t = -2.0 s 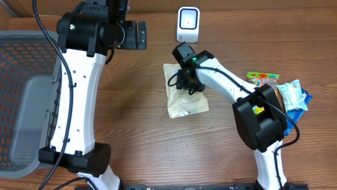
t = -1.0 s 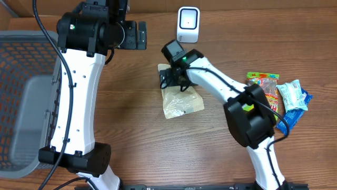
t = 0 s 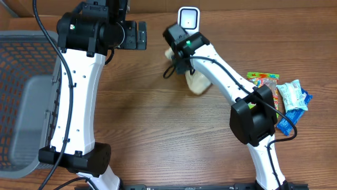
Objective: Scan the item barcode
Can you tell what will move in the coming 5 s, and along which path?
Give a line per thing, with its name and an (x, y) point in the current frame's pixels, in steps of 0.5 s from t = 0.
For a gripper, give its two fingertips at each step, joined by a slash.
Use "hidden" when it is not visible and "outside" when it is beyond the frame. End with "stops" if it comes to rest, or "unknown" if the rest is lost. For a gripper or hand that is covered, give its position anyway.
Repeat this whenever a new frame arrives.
beige plastic pouch: (189, 71) (186, 44) (185, 32) (186, 39) (187, 41) (189, 53) (208, 65) (253, 69) (276, 84) (273, 96) (273, 96)
robot's right gripper: (188, 63)/(188, 63) (192, 26)/(192, 26) (187, 37)/(187, 37) (188, 37)/(188, 37) (188, 37)/(188, 37) (190, 55)/(190, 55) (200, 70)/(200, 70) (252, 54)/(252, 54) (274, 81)/(278, 82) (265, 62)/(292, 71) (277, 76)/(311, 81)

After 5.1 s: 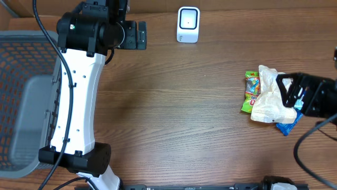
robot's left gripper: (111, 36)/(143, 37) (111, 36)/(143, 37) (111, 36)/(143, 37) (111, 36)/(143, 37) (111, 36)/(143, 37) (111, 36)/(143, 37) (109, 29)/(141, 30) (87, 66)/(120, 67) (92, 102)/(122, 102) (101, 109)/(130, 112) (102, 109)/(131, 113)
robot's right gripper: (278, 79)/(313, 83) (298, 58)/outside (264, 89)/(298, 86) (248, 108)/(276, 104) stops

